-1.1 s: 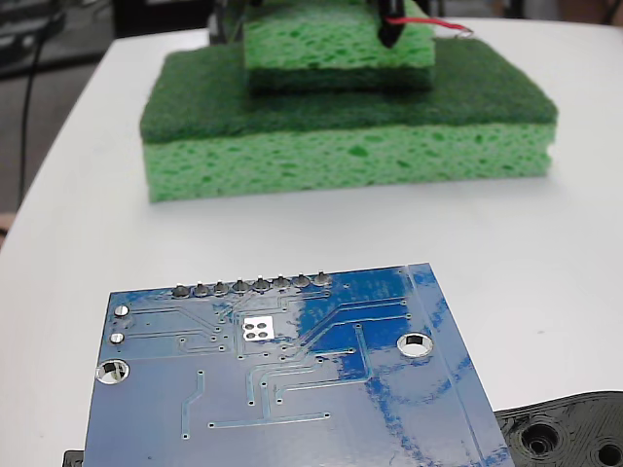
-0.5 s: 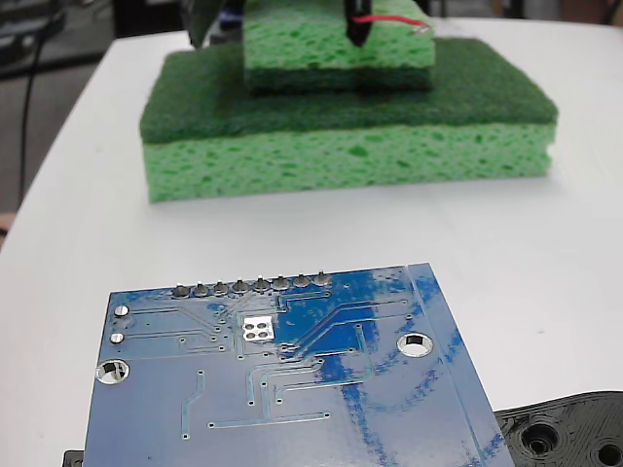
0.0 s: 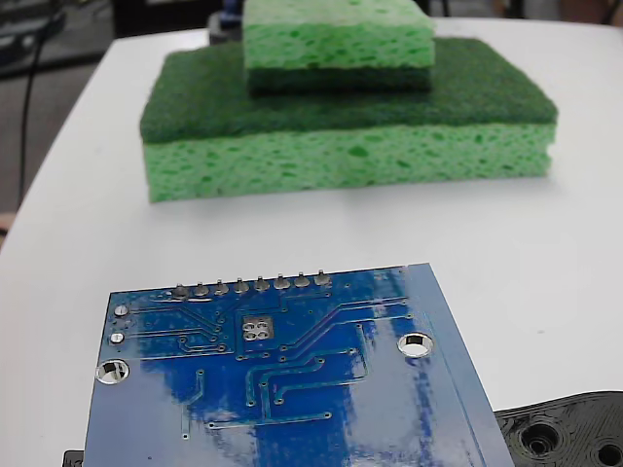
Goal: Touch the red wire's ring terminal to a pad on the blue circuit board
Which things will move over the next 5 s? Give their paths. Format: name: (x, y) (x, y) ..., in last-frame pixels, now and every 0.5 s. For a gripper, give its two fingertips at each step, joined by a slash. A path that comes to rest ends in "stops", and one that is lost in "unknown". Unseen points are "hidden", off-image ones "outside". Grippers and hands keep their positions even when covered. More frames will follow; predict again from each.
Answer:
red wire with ring terminal: hidden (236, 18) (255, 95) (286, 224) (277, 238) (275, 251) (274, 230) (269, 166) hidden hidden (449, 3)
black robot gripper: outside outside outside (224, 156)/(2, 107) (224, 174)/(12, 122) (226, 186)/(17, 133) (223, 167)/(15, 120) (215, 106)/(7, 75) outside outside (402, 28)/(239, 26)

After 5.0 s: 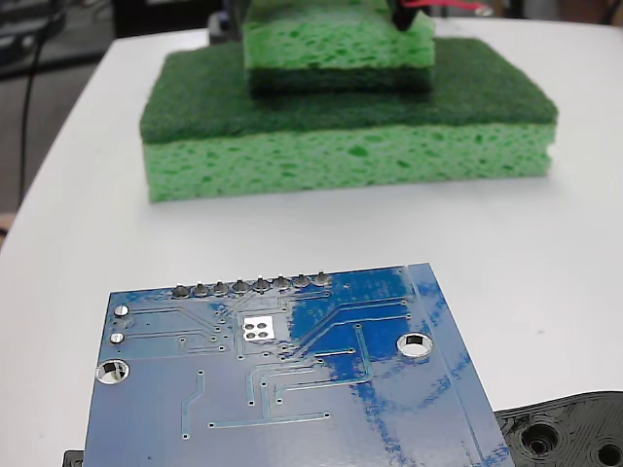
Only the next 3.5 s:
red wire with ring terminal: (449, 3) (448, 18) (452, 21) (459, 21) stops
black robot gripper: (402, 28)/(239, 26) (402, 42)/(240, 38) (406, 44)/(244, 40) (412, 44)/(249, 40) stops

